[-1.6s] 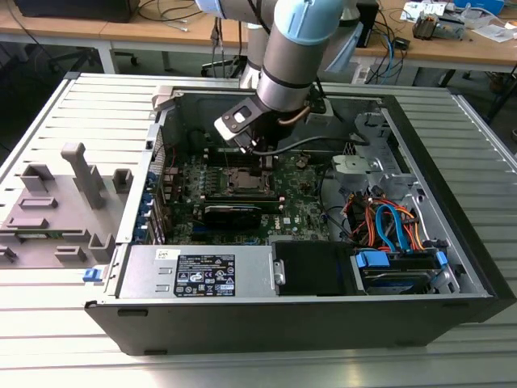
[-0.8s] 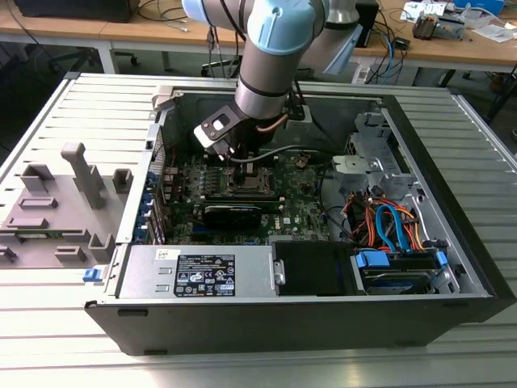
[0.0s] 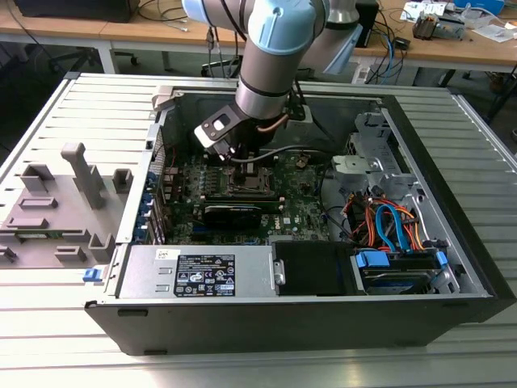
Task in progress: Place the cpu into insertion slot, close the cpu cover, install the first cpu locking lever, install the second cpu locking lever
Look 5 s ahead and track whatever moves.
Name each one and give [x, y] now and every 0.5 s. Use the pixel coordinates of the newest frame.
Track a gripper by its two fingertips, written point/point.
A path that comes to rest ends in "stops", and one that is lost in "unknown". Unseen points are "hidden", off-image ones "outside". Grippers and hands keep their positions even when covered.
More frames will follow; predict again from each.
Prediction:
gripper: [239, 181]/[239, 180] [244, 180]/[244, 179] [246, 173]/[246, 172] [247, 173]/[247, 172] [253, 174]/[253, 173] [253, 174]/[253, 174] [253, 180]/[253, 179] stops

